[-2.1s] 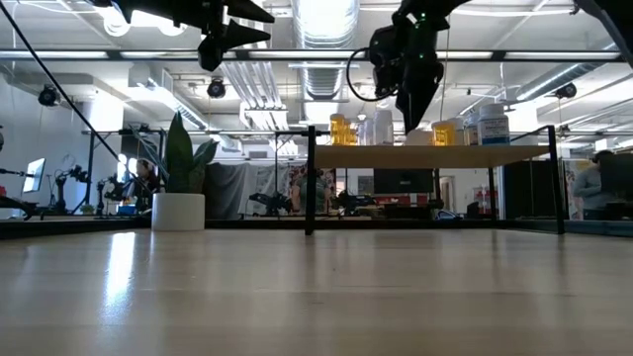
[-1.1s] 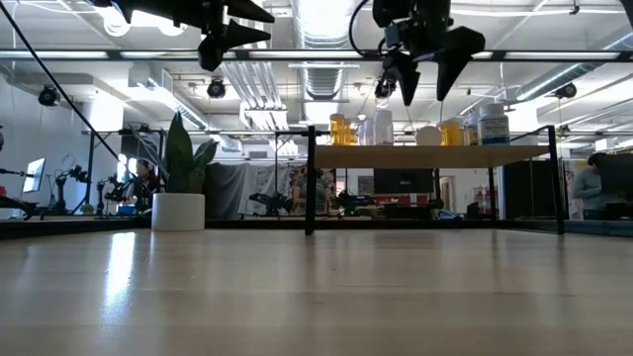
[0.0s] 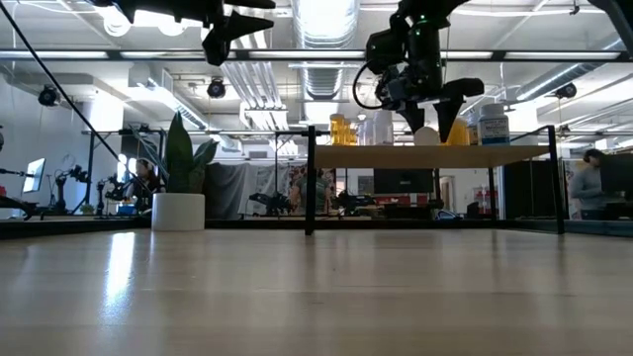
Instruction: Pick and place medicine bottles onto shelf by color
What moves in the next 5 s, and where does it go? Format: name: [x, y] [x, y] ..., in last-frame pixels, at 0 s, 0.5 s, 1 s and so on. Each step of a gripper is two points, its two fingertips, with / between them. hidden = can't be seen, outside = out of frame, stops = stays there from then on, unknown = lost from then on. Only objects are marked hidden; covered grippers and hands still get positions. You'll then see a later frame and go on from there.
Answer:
large amber pill bottle: [426, 137] [422, 117] [419, 87] [426, 95] [443, 122] [451, 130] stops
robot's right gripper: [442, 141]/[422, 142] [429, 134]/[418, 135] [410, 73]/[409, 78] [429, 97]/[439, 100] [439, 124]/[449, 127] [442, 133]/[454, 136] [448, 118]/[459, 126] [449, 64]/[457, 70] [454, 98]/[454, 98] [452, 114]/[452, 114] [451, 117]/[451, 117]

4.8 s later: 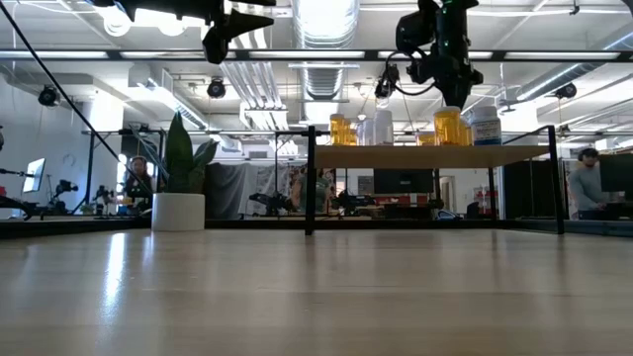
medium amber pill bottle: [459, 133] [459, 133] [459, 133] [442, 133] [436, 133] stops
robot's right gripper: [455, 118]/[455, 118] [449, 113]/[449, 113] [453, 123]/[453, 123] [439, 120]/[439, 120] [422, 107]/[422, 107] [425, 129]/[425, 129] [421, 130]/[421, 130] [417, 120]/[417, 120] [382, 105]/[382, 105] [382, 125]/[382, 125] [375, 128]/[375, 128]

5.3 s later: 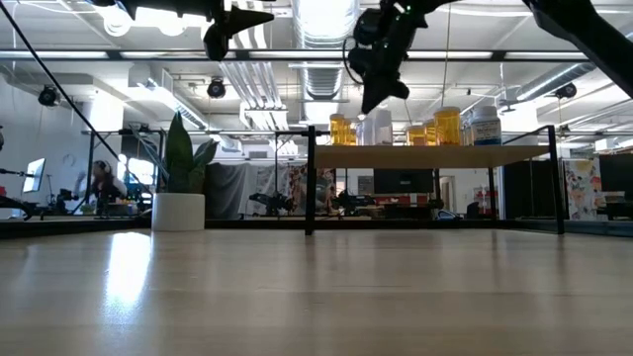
short slim amber pill bottle: [350, 136] [350, 136] [350, 136] [345, 136] [338, 136] [333, 136] [333, 136] [333, 136] hidden hidden hidden
robot's right gripper: [366, 114]/[366, 114] [357, 117]/[357, 117] [354, 124]/[354, 124] [351, 127]/[351, 127] [339, 128]/[339, 128] [331, 110]/[331, 110] [341, 106]/[341, 106] [345, 113]/[345, 113] [338, 120]/[338, 120] [335, 117]/[335, 117] [371, 100]/[371, 100]

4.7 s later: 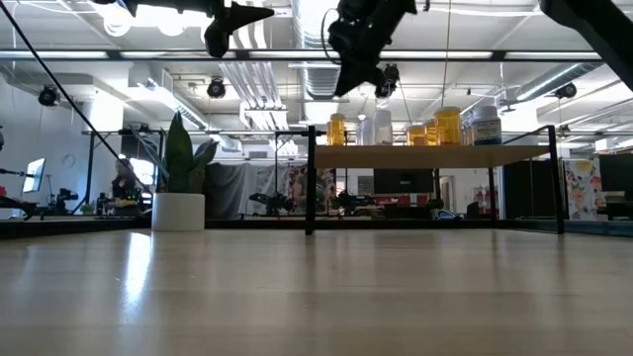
tall translucent white bottle: [383, 129] [383, 129] [383, 129] [382, 129] [382, 129] [382, 129] [382, 129] [382, 129] [372, 129] stops
robot's right gripper: [339, 97]/[339, 97] [375, 110]/[375, 110] [375, 117]/[375, 117] [370, 115]/[370, 115] [369, 132]/[369, 132] [365, 130]/[365, 130] [378, 80]/[378, 80] [380, 102]/[380, 102] [373, 112]/[373, 112] [384, 90]/[384, 90] [418, 124]/[418, 124]

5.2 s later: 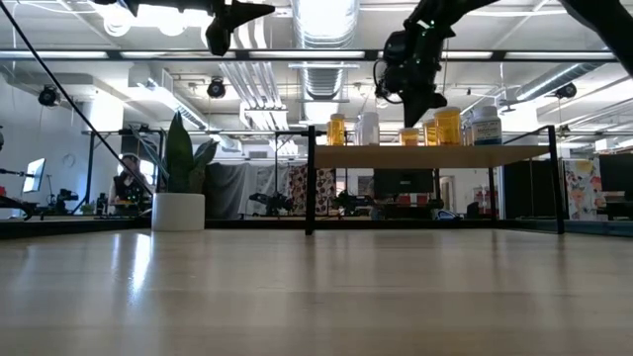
large amber pill bottle: [447, 128] [447, 128] [447, 128] [447, 128] [447, 128] [447, 128] [441, 128] [408, 130] [401, 131] stops
medium amber pill bottle: [435, 133] [435, 133] [435, 133] [420, 134] [401, 134] [401, 134] [401, 134] [401, 134] hidden hidden hidden
robot's right gripper: [410, 129]/[410, 129] [398, 120]/[398, 120] [433, 111]/[433, 111] [414, 123]/[414, 123] [399, 113]/[399, 113] [423, 91]/[423, 91] [452, 107]/[452, 107] [414, 117]/[414, 117] [404, 93]/[404, 93] [452, 111]/[452, 111] [441, 120]/[441, 120]

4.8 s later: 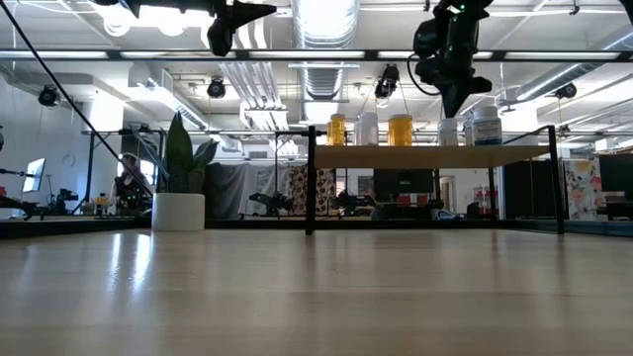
small white medicine bottle: [447, 133] [433, 133] stops
medium white medicine bottle: [478, 129] [478, 129] [478, 129] [478, 129] [478, 129] [478, 129] [478, 129] [478, 129] [478, 129] [455, 130] [447, 131]
robot's right gripper: [449, 120]/[449, 120] [434, 118]/[434, 118] [443, 118]/[443, 118] [441, 119]/[441, 119] [428, 97]/[428, 97] [423, 121]/[423, 121] [430, 123]/[430, 123] [446, 95]/[446, 95] [476, 103]/[476, 103] [459, 116]/[459, 116] [450, 111]/[450, 111]

